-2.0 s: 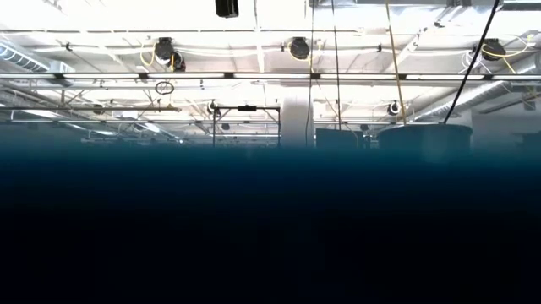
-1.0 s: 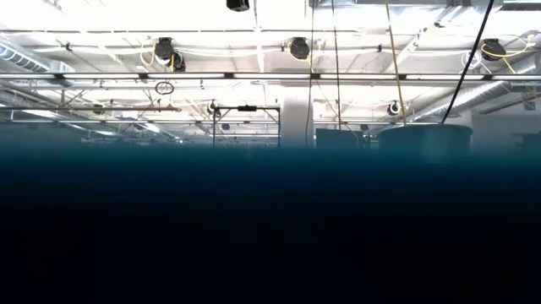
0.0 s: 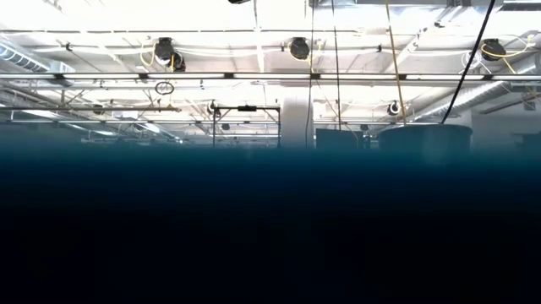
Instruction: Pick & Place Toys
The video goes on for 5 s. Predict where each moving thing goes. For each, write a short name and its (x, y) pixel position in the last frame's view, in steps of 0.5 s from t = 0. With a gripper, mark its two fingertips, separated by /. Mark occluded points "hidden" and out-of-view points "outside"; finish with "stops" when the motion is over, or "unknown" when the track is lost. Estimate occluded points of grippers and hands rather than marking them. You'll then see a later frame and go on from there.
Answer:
small green toy: hidden hidden hidden hidden hidden hidden hidden hidden hidden (333, 35) (343, 89)
robot's left gripper: outside outside outside (264, 1)/outside (266, 5)/outside (269, 4)/outside (268, 4)/outside outside outside outside outside
robot's right gripper: outside outside outside outside outside outside outside outside outside/(269, 1) (324, 21)/(326, 26) (348, 87)/(351, 90)

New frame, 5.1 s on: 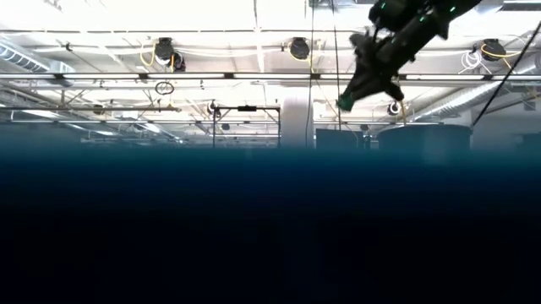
small green toy: (345, 102) (340, 133) hidden hidden hidden hidden hidden hidden hidden hidden hidden
robot's right gripper: (346, 100)/(349, 102) (343, 124)/(345, 125) (347, 146)/(348, 146) (356, 164)/(356, 164) (359, 167)/(358, 167) (349, 132)/(349, 132) outside/(300, 8) outside outside outside outside

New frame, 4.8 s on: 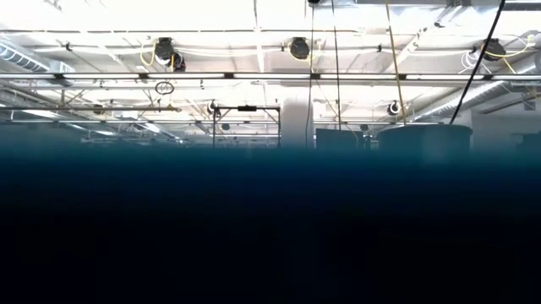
robot's left gripper: outside outside (204, 37)/(210, 10) (231, 107)/(220, 99) (237, 139)/(231, 135) (230, 165)/(219, 165) (200, 169)/(205, 160) (196, 178)/(209, 173) (183, 196)/(199, 193) (177, 200)/(186, 199) (202, 121)/(210, 109)
robot's right gripper: outside outside (379, 39)/(371, 64) (375, 52)/(369, 78) (442, 99)/(432, 113) (419, 79)/(414, 94) (417, 80)/(413, 94) (414, 94)/(412, 110) (413, 90)/(411, 106) (413, 90)/(411, 106) (381, 42)/(378, 67)

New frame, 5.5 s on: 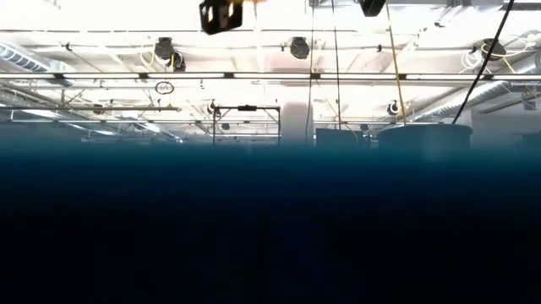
small yellow toy: (252, 0) hidden hidden hidden hidden hidden hidden hidden hidden (309, 35) (322, 89)
robot's right gripper: outside outside outside outside outside outside outside outside outside (309, 18)/(309, 18) (328, 96)/(328, 96)

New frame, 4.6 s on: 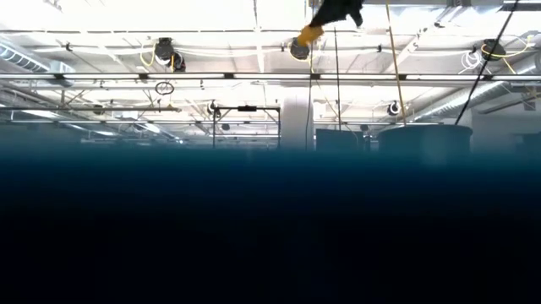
small yellow toy: (309, 35) (326, 103) (339, 135) hidden hidden hidden hidden hidden hidden hidden hidden
robot's left gripper: outside outside outside outside outside outside outside outside outside outside (159, 27)/outside
robot's right gripper: (310, 32)/(310, 32) (329, 106)/(329, 106) (347, 135)/(347, 136) (348, 143)/(348, 144) (358, 158)/(358, 158) (359, 164)/(359, 164) (357, 157)/(357, 158) (332, 90)/(337, 93) (288, 1)/(292, 15) outside outside

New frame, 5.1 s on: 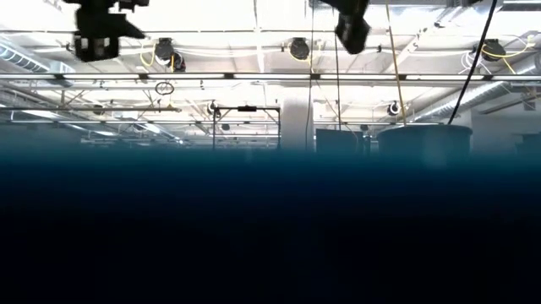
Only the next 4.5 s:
robot's left gripper: (144, 36)/(147, 4) (12, 34)/outside outside outside outside (66, 124)/(52, 95) (109, 118)/(50, 111) (116, 117)/(61, 114) (109, 127)/(28, 123) (107, 169)/(16, 172)
robot's right gripper: outside outside outside/(336, 5) outside/(336, 5) outside/(336, 6) outside/(328, 15) outside/(326, 18) outside/(321, 23) (313, 2)/(315, 32) (314, 3)/(316, 33)

